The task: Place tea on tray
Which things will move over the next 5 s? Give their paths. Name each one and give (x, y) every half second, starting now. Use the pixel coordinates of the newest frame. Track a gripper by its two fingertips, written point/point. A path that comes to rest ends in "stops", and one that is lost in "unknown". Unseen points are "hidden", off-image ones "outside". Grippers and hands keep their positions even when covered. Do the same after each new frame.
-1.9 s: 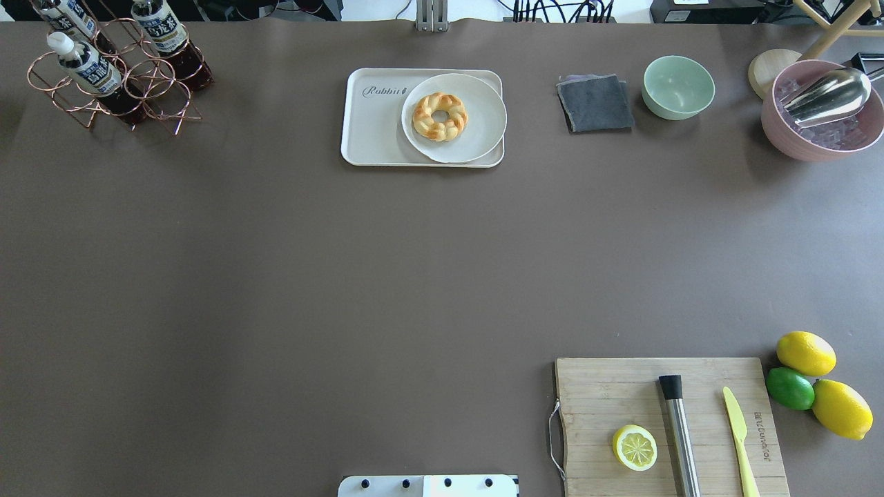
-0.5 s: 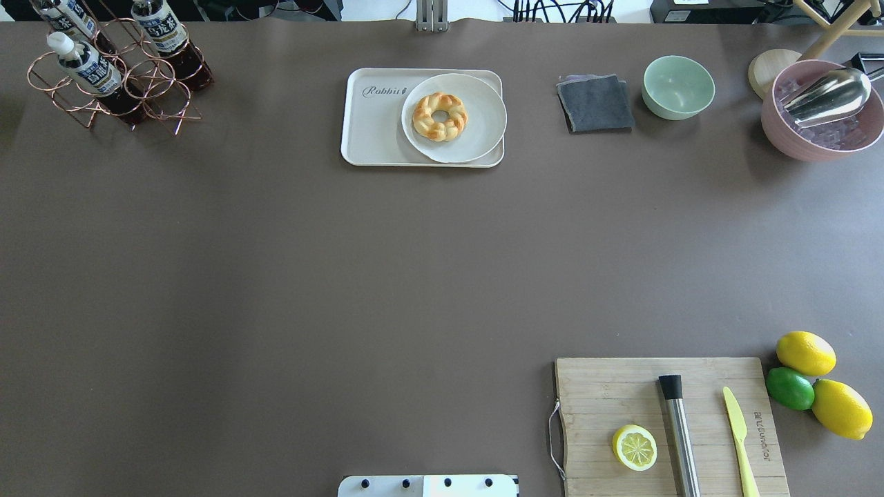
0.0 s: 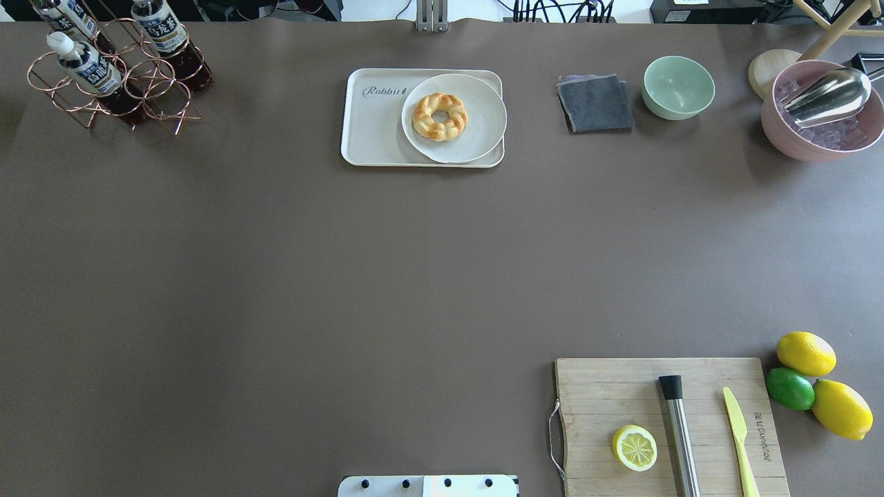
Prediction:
tea bottle with white cap: (101, 80) (101, 80) (101, 80) (101, 80) (101, 80) (101, 80) (100, 77) (99, 74) (95, 68) (76, 43) (70, 39)
robot's left gripper: outside outside outside/(2, 74) outside/(34, 44) (13, 36)/(67, 43) (36, 32)/(90, 40) (58, 42)/(102, 47) (73, 43)/(93, 45) (53, 11)/(73, 12) outside outside

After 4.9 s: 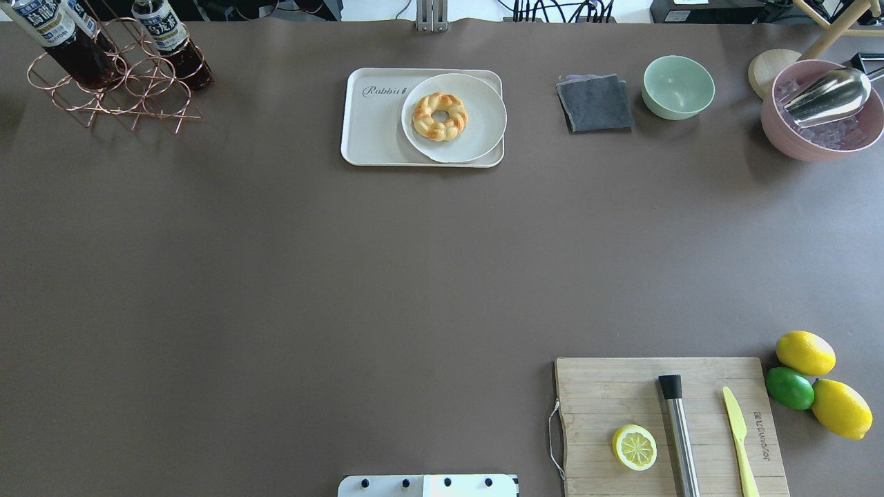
tea bottle with white cap: (61, 32) (97, 59) (228, 113) (352, 178) (403, 235) (410, 256) stops
robot's left gripper: outside outside (243, 72)/(267, 70) (365, 166)/(389, 166) (387, 200)/(411, 201) (393, 217)/(416, 218) (395, 224)/(418, 225) (386, 226)/(422, 228) (348, 208)/(413, 213) (237, 154)/(301, 167) (112, 113)/(168, 133)
robot's right gripper: outside outside outside outside outside outside outside outside (823, 174)/(871, 167) (653, 154)/(705, 162) (497, 180)/(559, 196)

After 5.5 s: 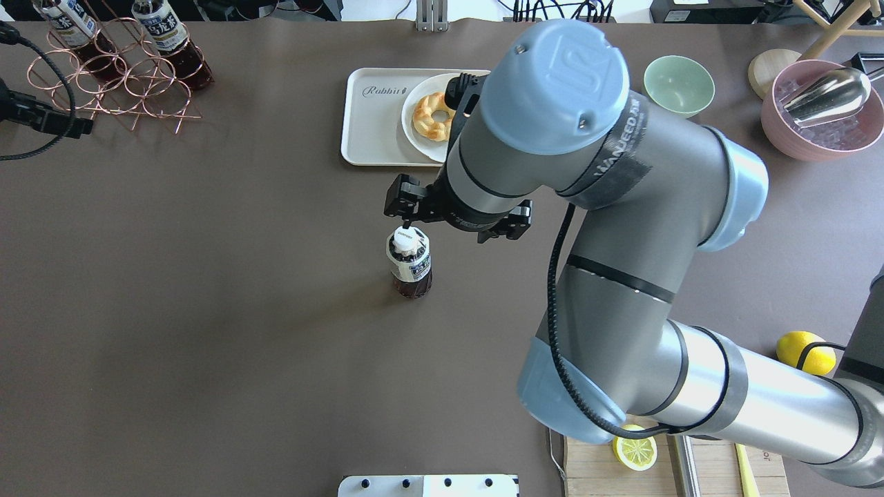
robot's left gripper: (24, 103)/(76, 126) outside/(46, 135) outside/(42, 140) outside/(41, 141) stops
robot's right gripper: (396, 227)/(464, 239) (373, 230)/(436, 238) (371, 237)/(421, 240) (383, 233)/(422, 235) (392, 237)/(414, 238) (388, 191)/(411, 192) (345, 103)/(368, 104) (348, 53)/(369, 54) (352, 50)/(372, 52) (355, 53)/(375, 54) (353, 54)/(379, 55)

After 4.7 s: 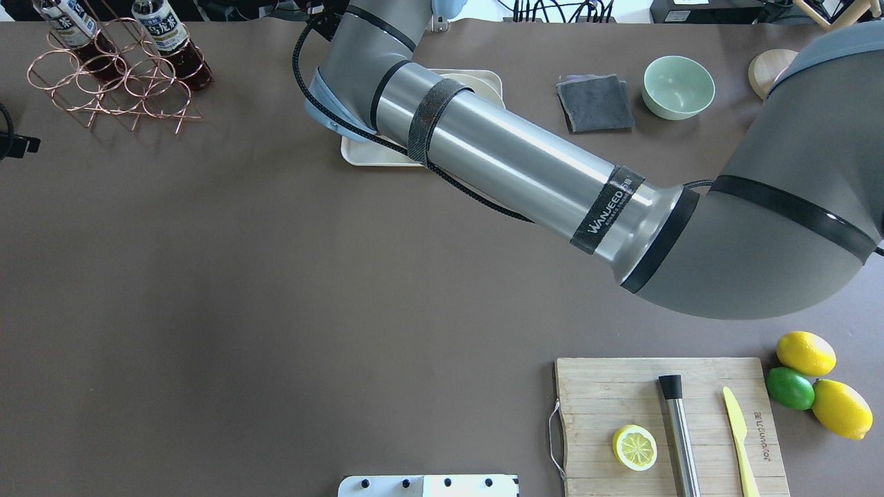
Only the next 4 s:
robot's left gripper: outside/(40, 144) outside/(40, 144) outside outside outside outside outside stops
robot's right gripper: (356, 55)/(376, 55) (346, 45)/(385, 46) (370, 33)/(430, 33) (527, 90)/(584, 86) (768, 167)/(824, 148) outside outside stops

